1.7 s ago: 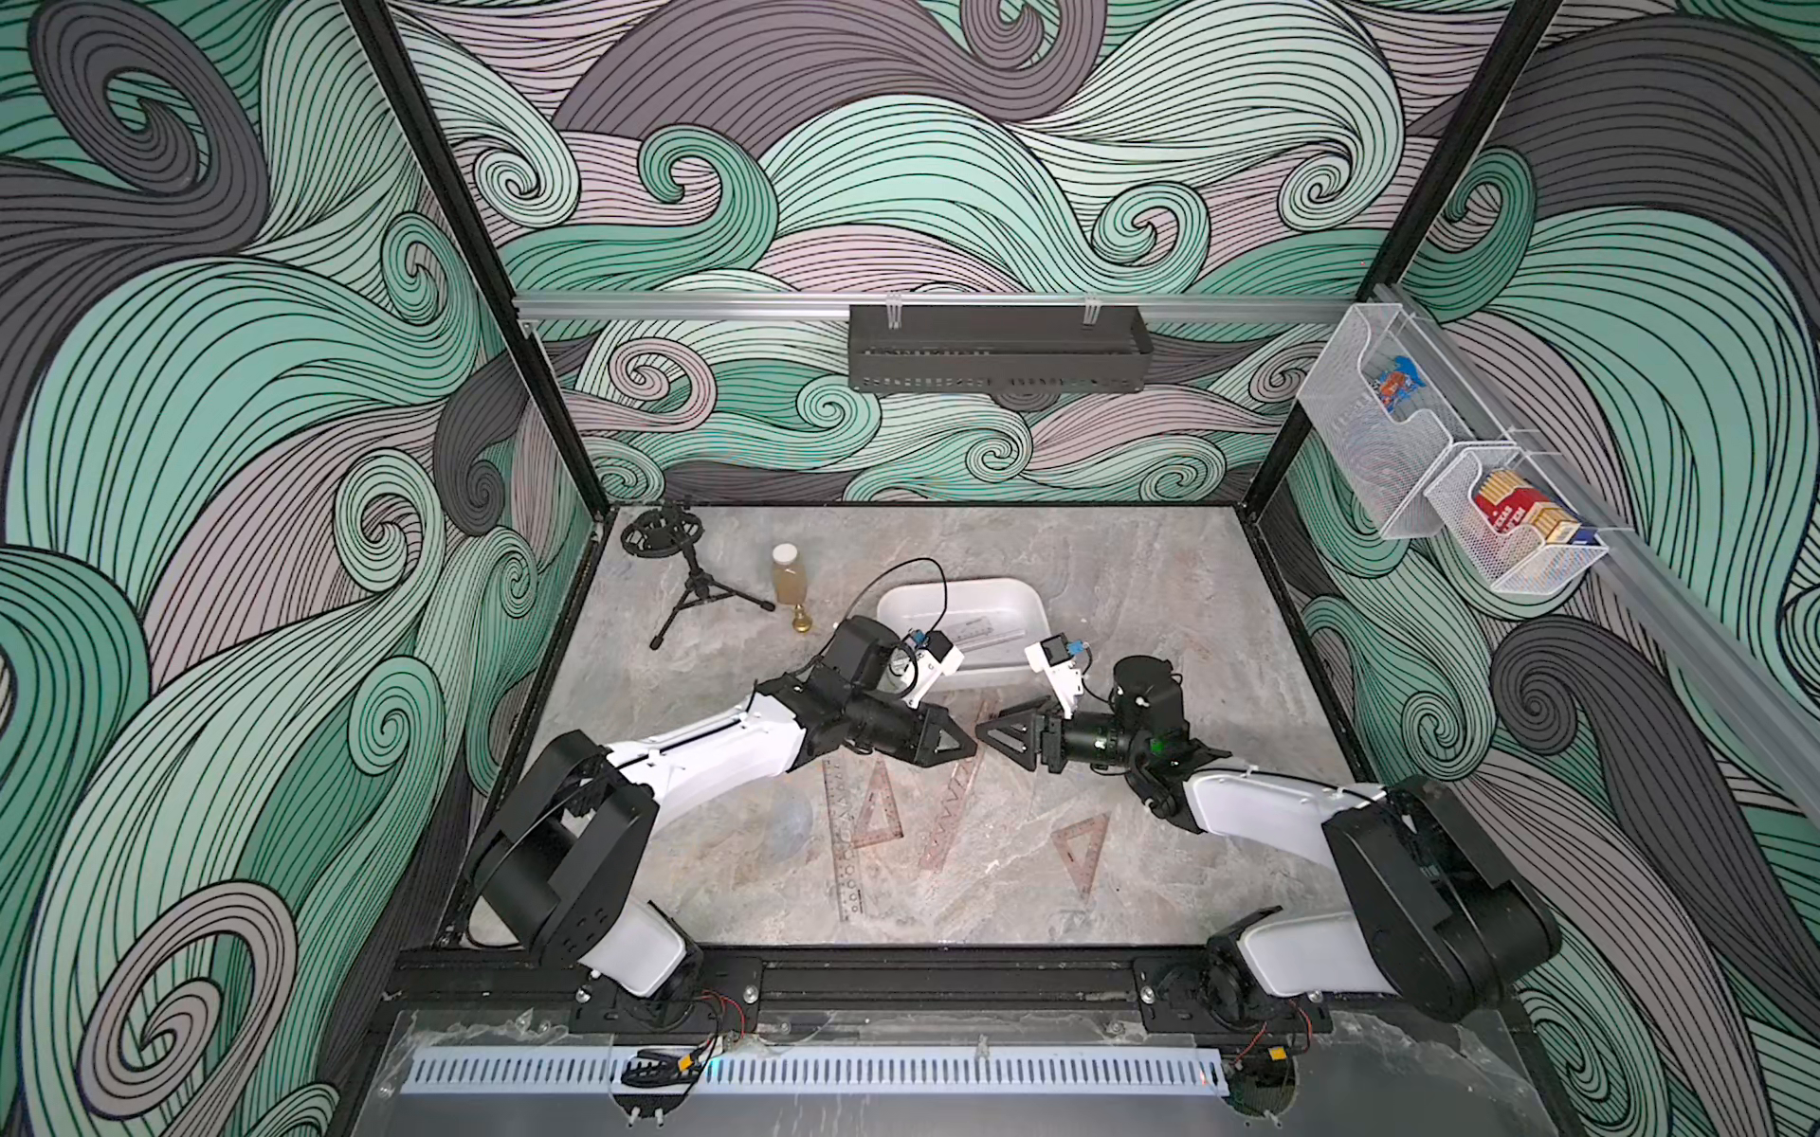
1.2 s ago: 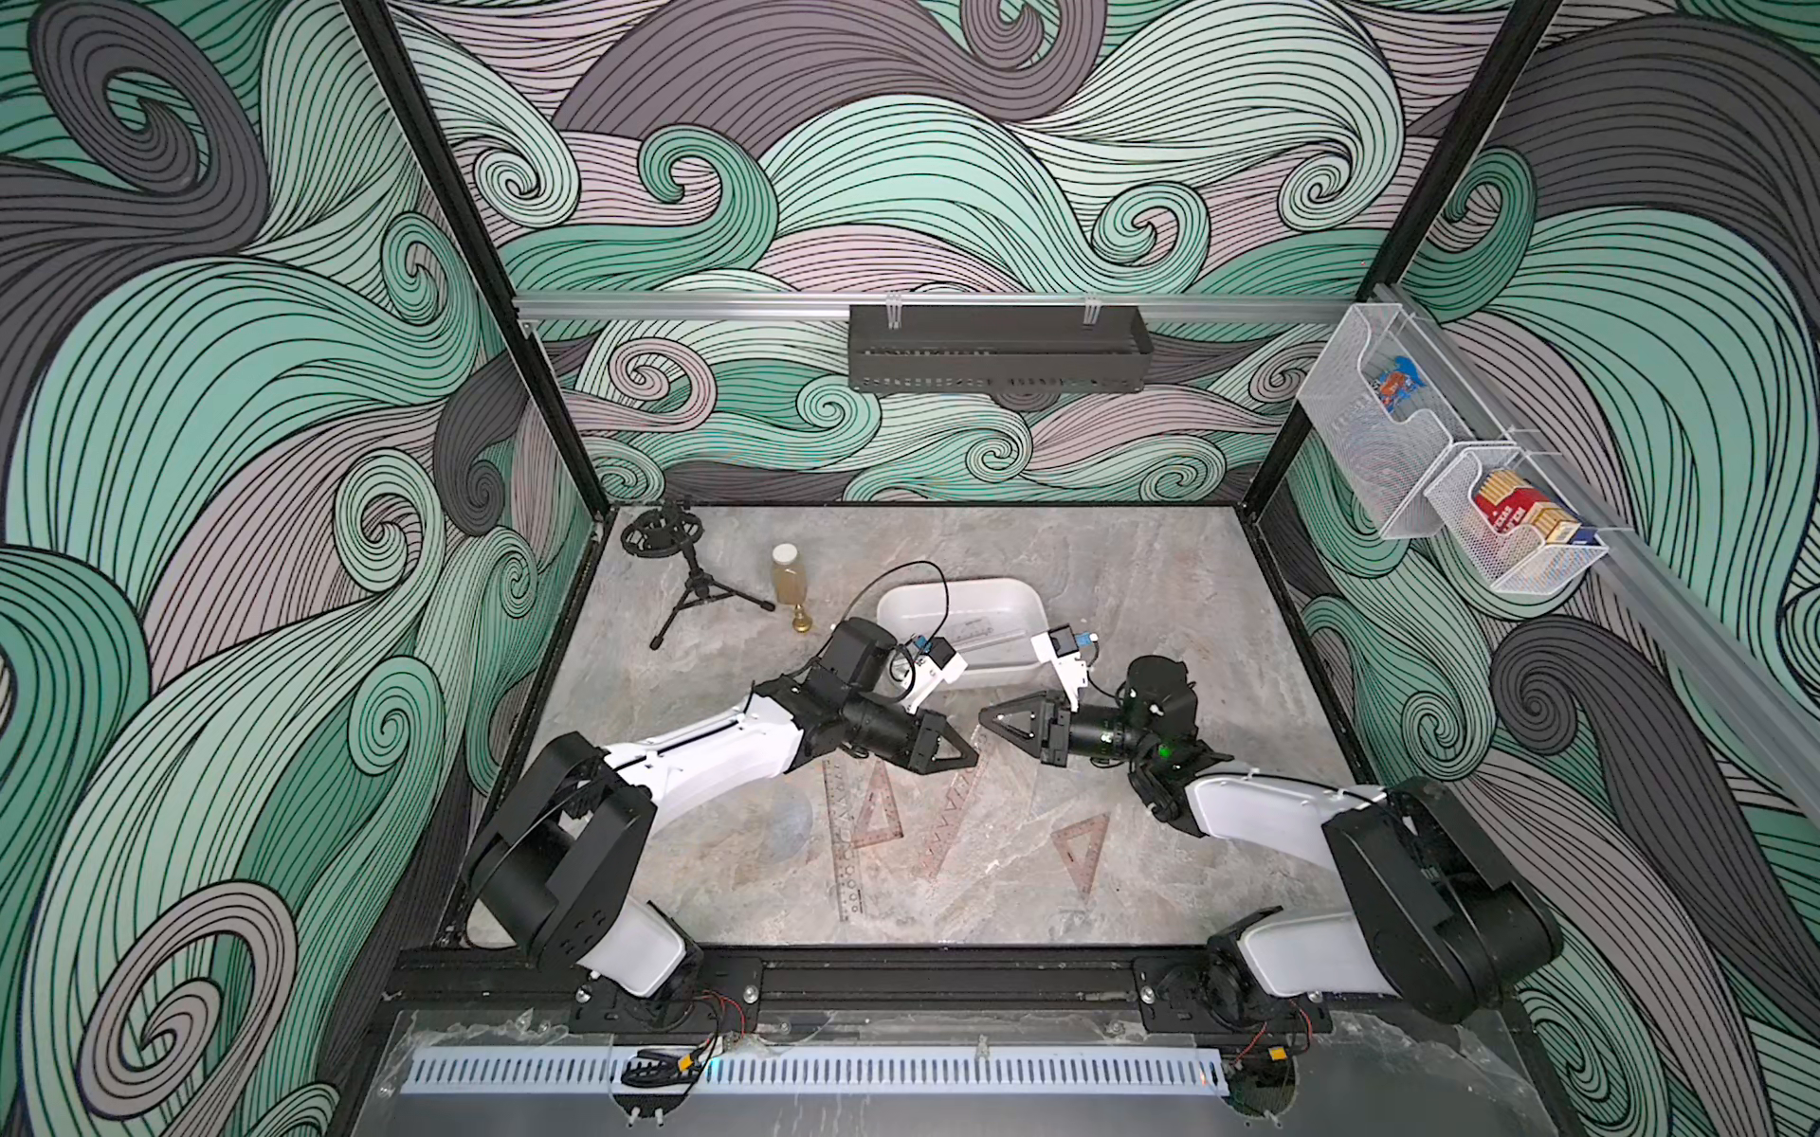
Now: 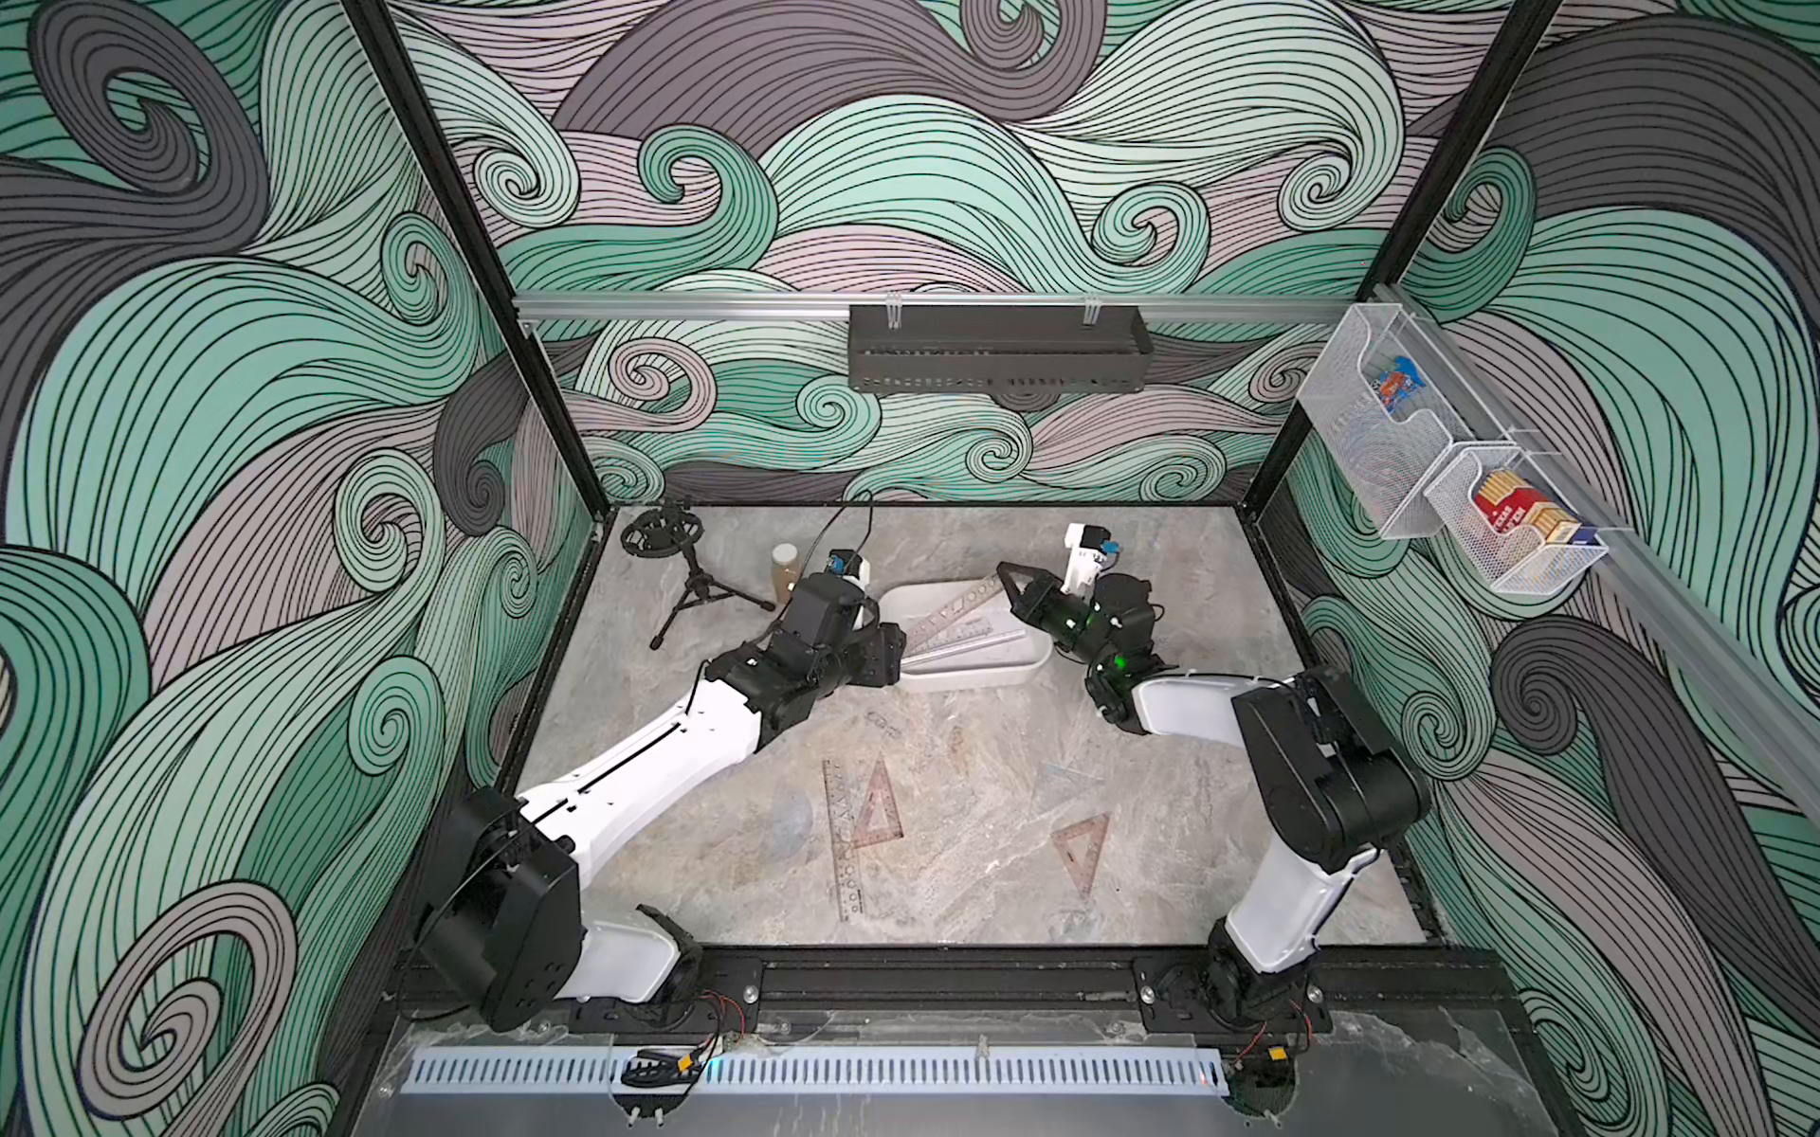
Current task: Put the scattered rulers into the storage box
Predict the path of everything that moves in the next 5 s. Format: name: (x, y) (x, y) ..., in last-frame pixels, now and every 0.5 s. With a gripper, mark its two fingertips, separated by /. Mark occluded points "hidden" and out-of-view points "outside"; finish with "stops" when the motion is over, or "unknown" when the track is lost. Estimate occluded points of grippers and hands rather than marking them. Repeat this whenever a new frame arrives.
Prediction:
pink set square: (876, 810) (876, 810) (876, 810) (876, 810) (876, 810) (876, 810) (876, 810) (876, 810) (879, 809) (887, 799) (907, 782)
left gripper: (907, 637)/(899, 677) (902, 637)/(896, 677) (899, 637)/(893, 677) (892, 662)/(886, 699) (877, 681)/(872, 715) (861, 698)/(857, 729) (848, 711)/(845, 740) stops
right gripper: (998, 563)/(998, 574) (986, 586)/(989, 598) (991, 568)/(994, 582) (974, 599)/(986, 632) (942, 674)/(959, 711) (907, 756)/(929, 793) (884, 821)/(909, 858) (891, 820)/(916, 857) (879, 821)/(902, 856) (887, 821)/(910, 853) (924, 793)/(944, 827)

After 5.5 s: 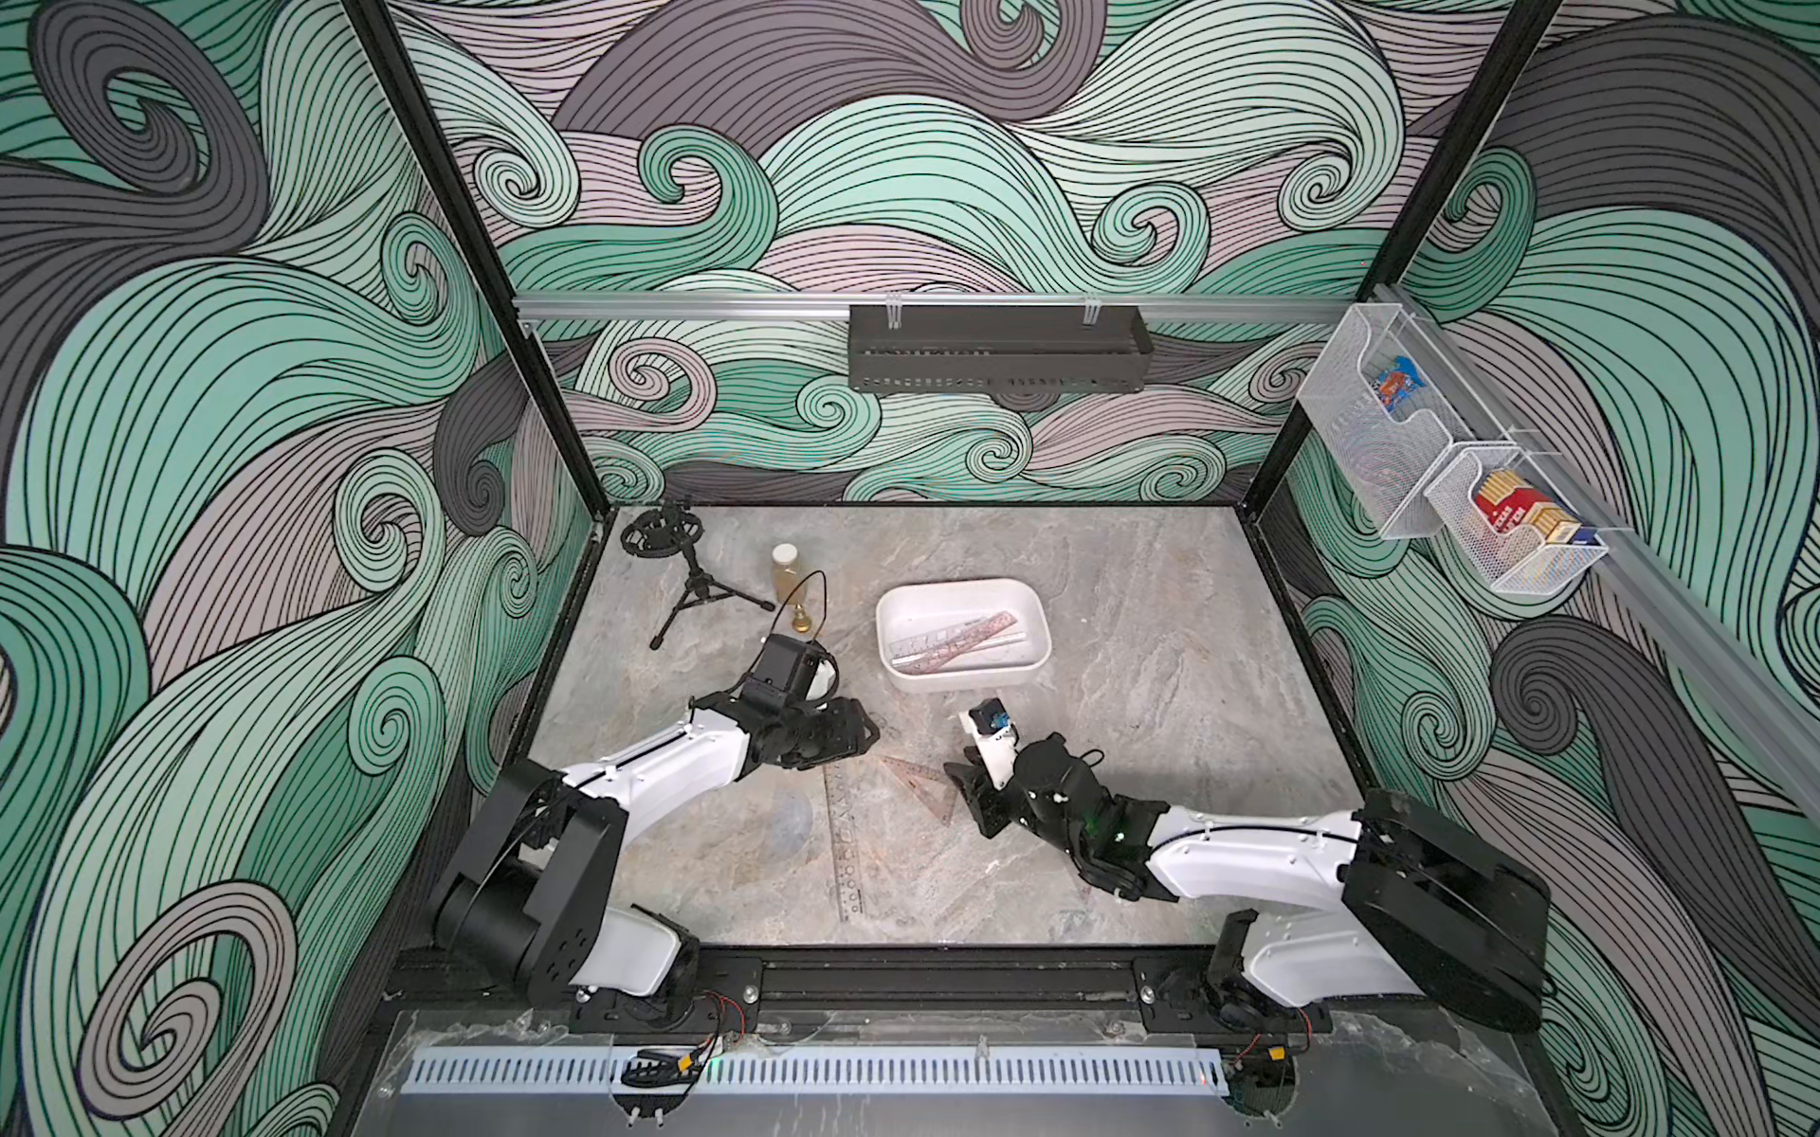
left gripper: (879, 731)/(867, 748) (892, 733)/(880, 745) (896, 733)/(884, 745) (901, 733)/(890, 745) (901, 733)/(890, 745) (901, 733)/(890, 745) (901, 733)/(890, 745) (907, 735)/(898, 745) stops

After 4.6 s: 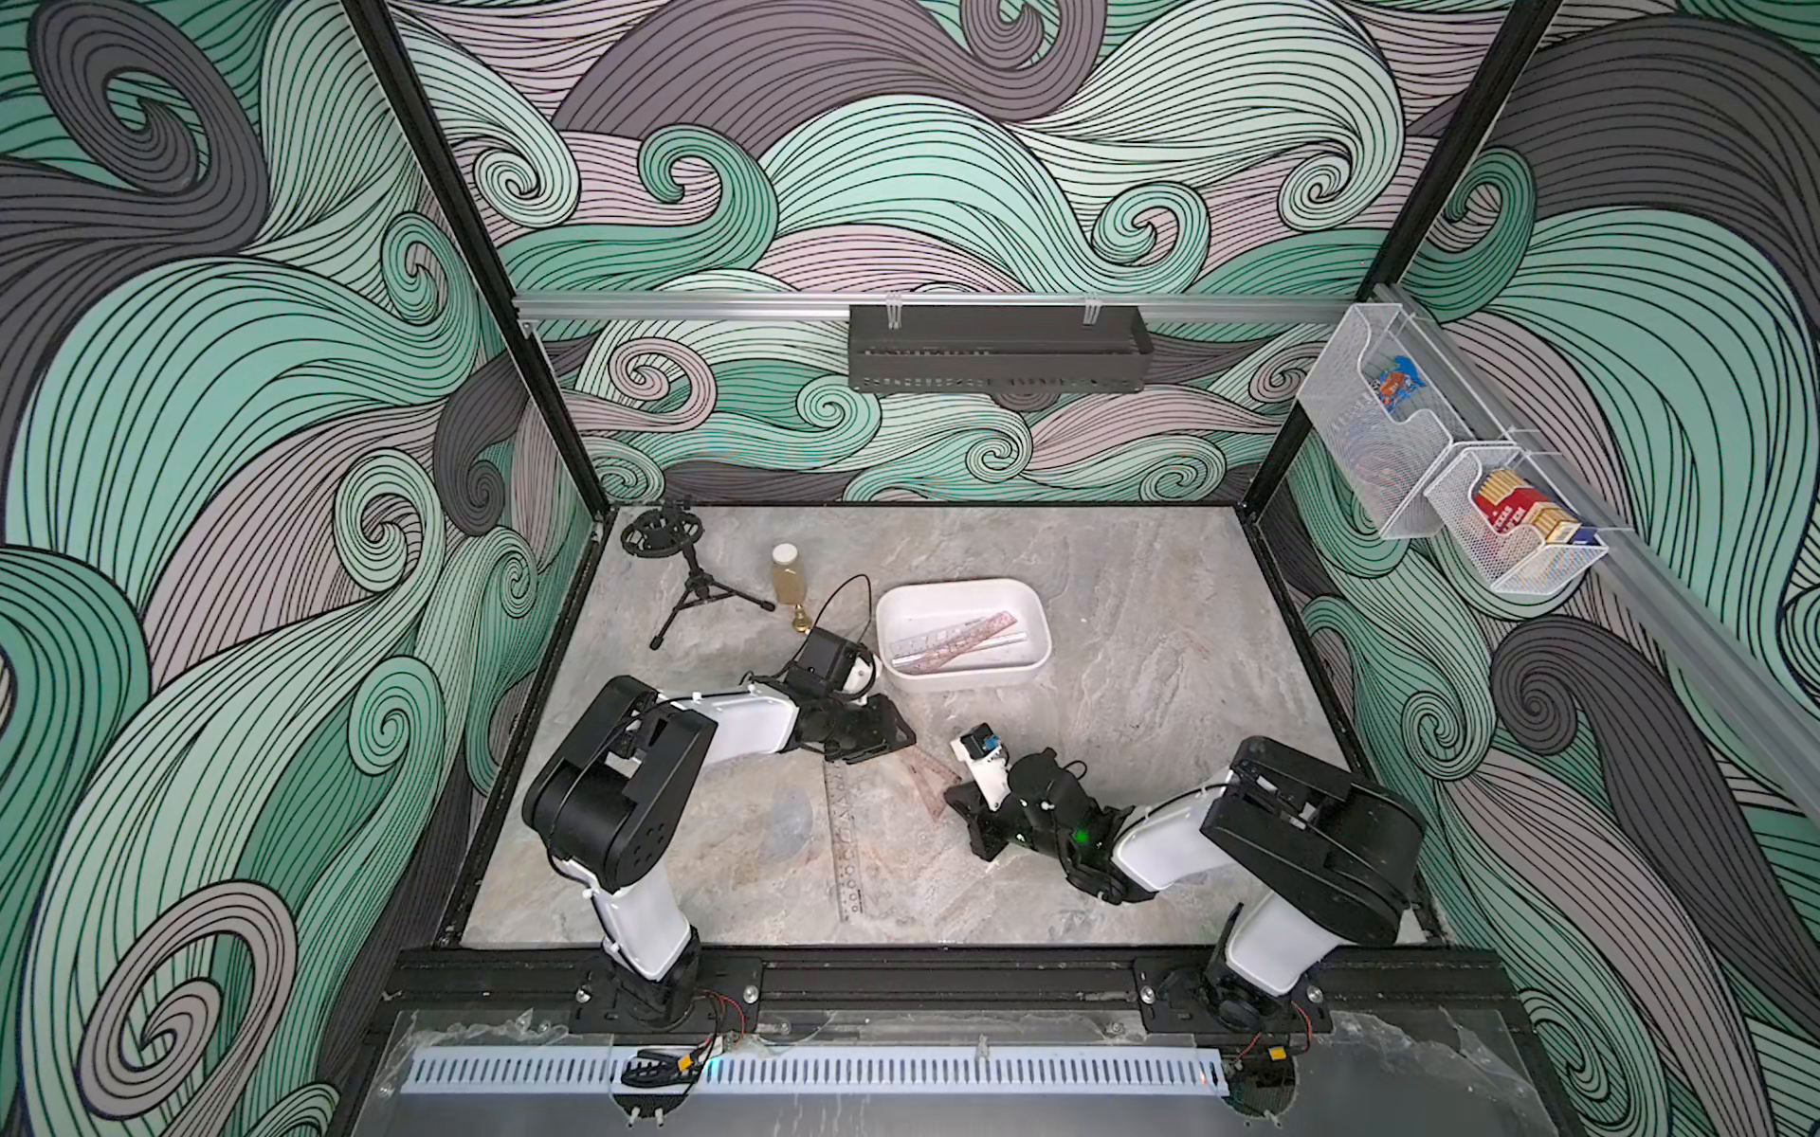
pink set square: (930, 779) (930, 779) (941, 759) (936, 672) (940, 655) (938, 650) stops
left gripper: (916, 736)/(907, 745) (913, 736)/(907, 745) (927, 716)/(919, 725) (921, 639)/(913, 650) (919, 632)/(910, 644) (904, 631)/(894, 644) (892, 636)/(881, 650) (890, 641)/(879, 656) (895, 663)/(884, 678) (915, 700)/(904, 714) (917, 705)/(905, 719)
right gripper: (944, 790)/(955, 807) (944, 790)/(955, 807) (967, 731)/(973, 745) (980, 668)/(986, 679) (967, 661)/(972, 672) (962, 642)/(967, 653) (965, 624)/(968, 636) (962, 616)/(965, 627) (993, 659)/(1003, 678) (1027, 764)/(1042, 793) (1018, 778)/(1035, 807)

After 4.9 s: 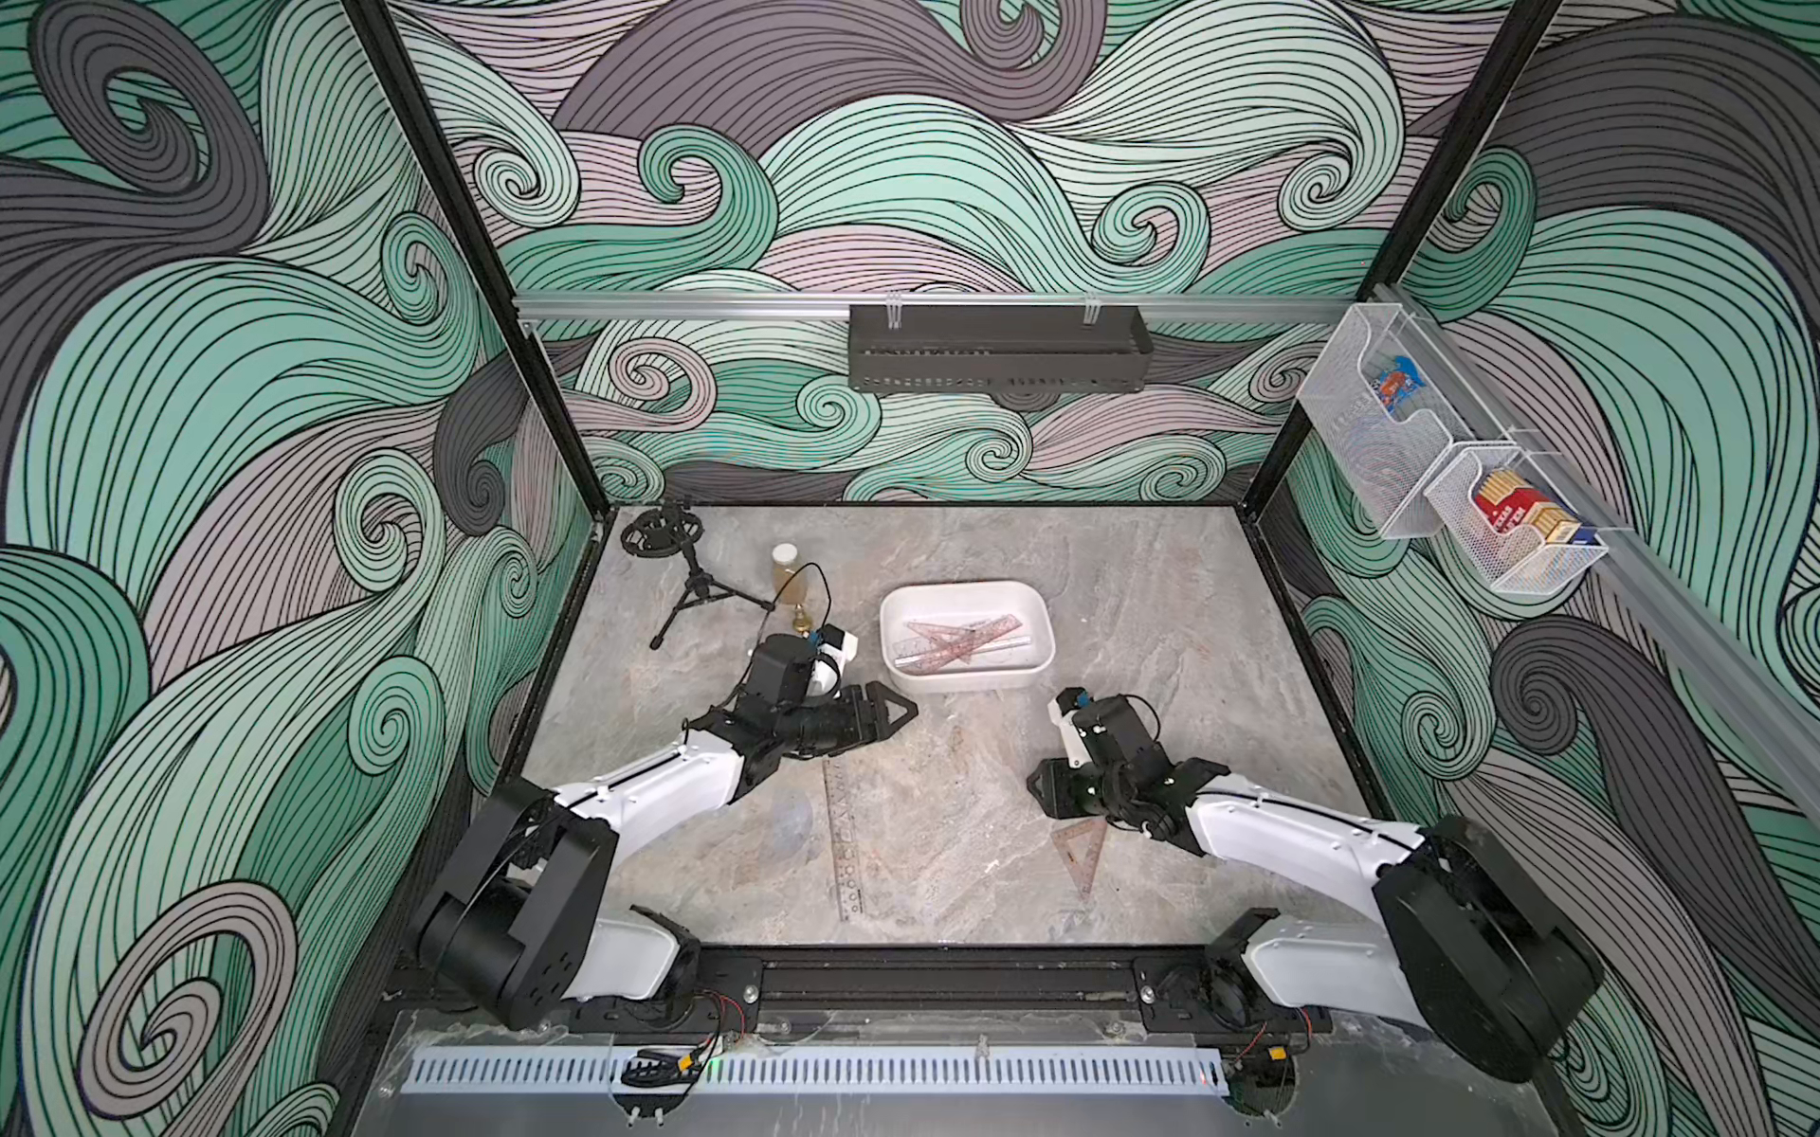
clear plastic ruler: (924, 841) (924, 841) (924, 841) (924, 841) (927, 824) (924, 796) (941, 770) stops
left gripper: (919, 705)/(907, 719) (908, 705)/(897, 719) (892, 703)/(881, 717) (884, 712)/(873, 727) (884, 728)/(873, 739) (901, 750)/(890, 762) (924, 793)/(919, 802) stops
right gripper: (1027, 779)/(1044, 807) (982, 777)/(1001, 805) (925, 786)/(945, 813) (917, 805)/(937, 829) (941, 810)/(958, 830) (941, 790)/(955, 807) (961, 762)/(967, 773) stops

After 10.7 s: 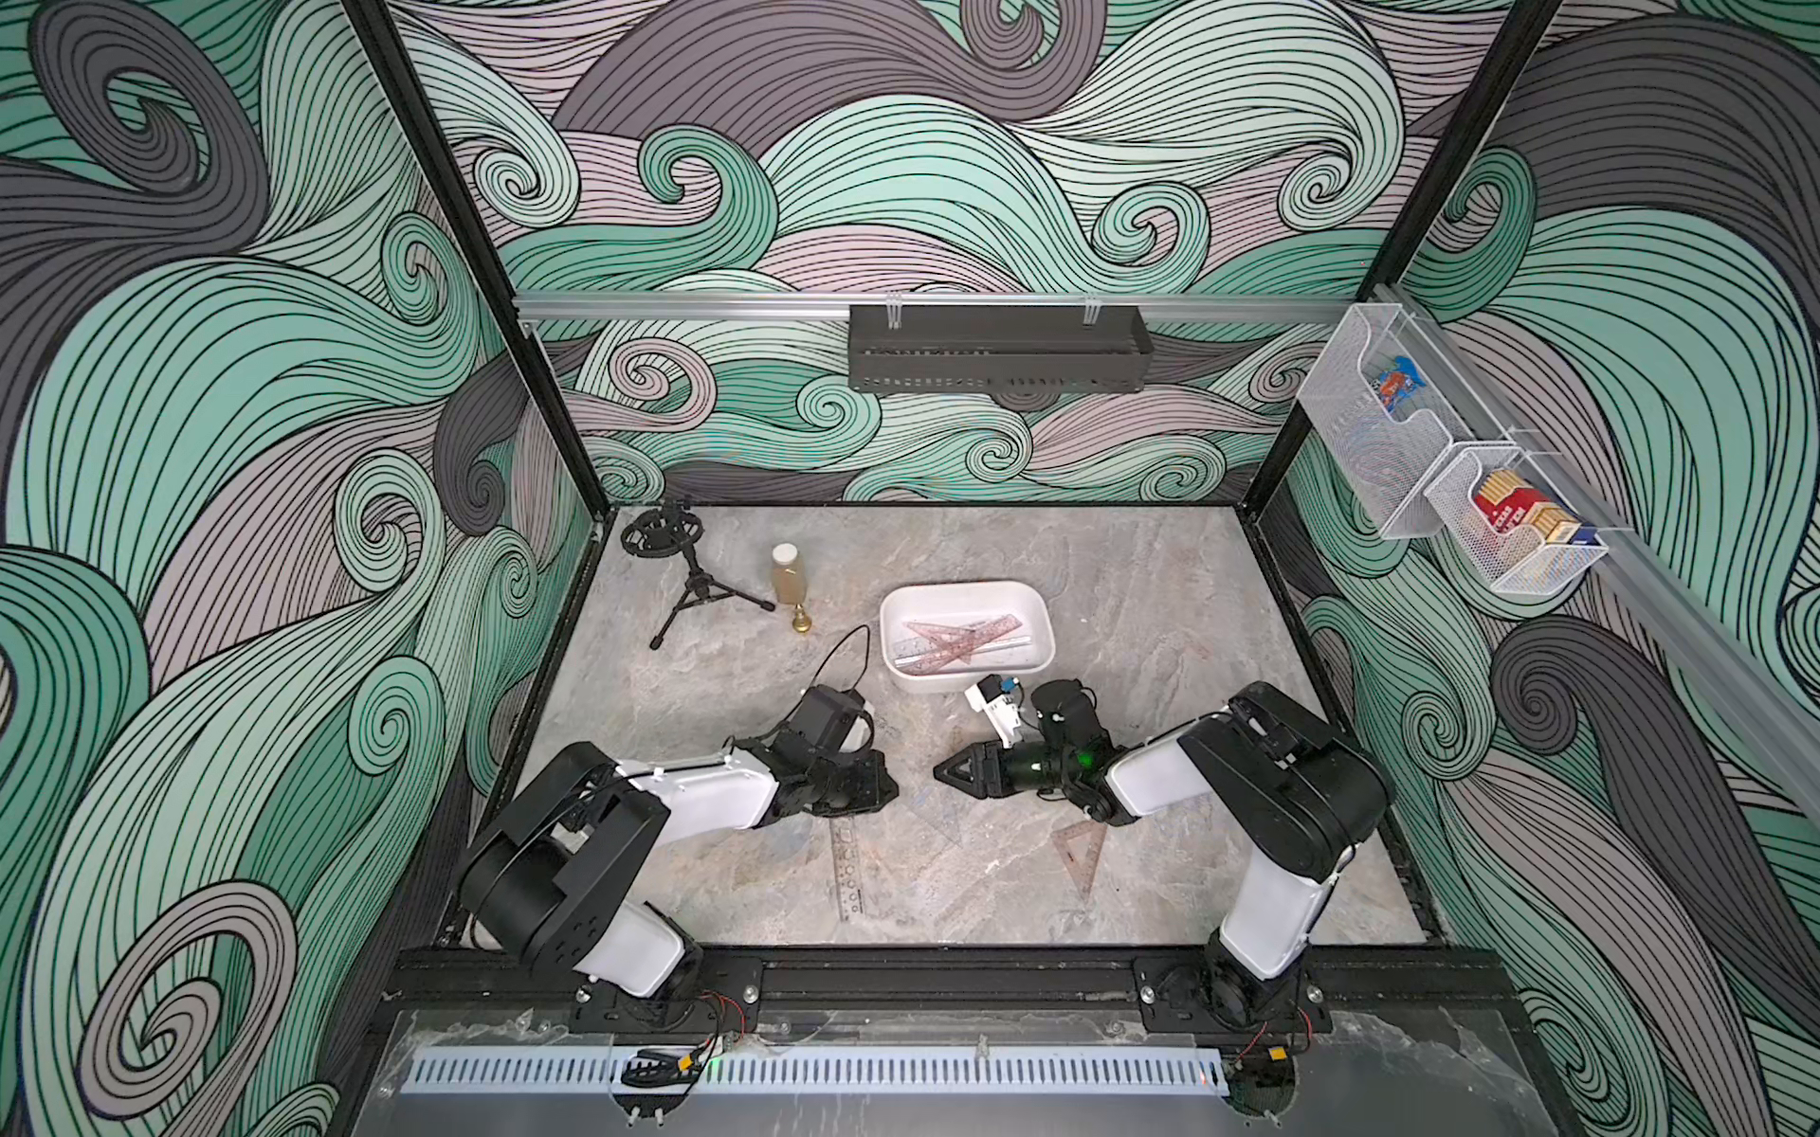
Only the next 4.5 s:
clear plastic ruler: (919, 779) (924, 788) (929, 797) (930, 798) (932, 796) (949, 791) (966, 803) (948, 804) stops
left gripper: (899, 785)/(893, 799) (906, 788)/(901, 800) (914, 792)/(908, 801) (919, 793)/(914, 802) (923, 793)/(918, 802) (940, 802)/(934, 811) (947, 802)/(938, 813) (933, 776)/(924, 787) stops
right gripper: (933, 767)/(938, 779) (937, 782)/(941, 792) (941, 796)/(944, 805) (942, 797)/(945, 806) (944, 787)/(947, 798) (960, 771)/(963, 780) (990, 796)/(993, 805) (960, 801)/(965, 812) stops

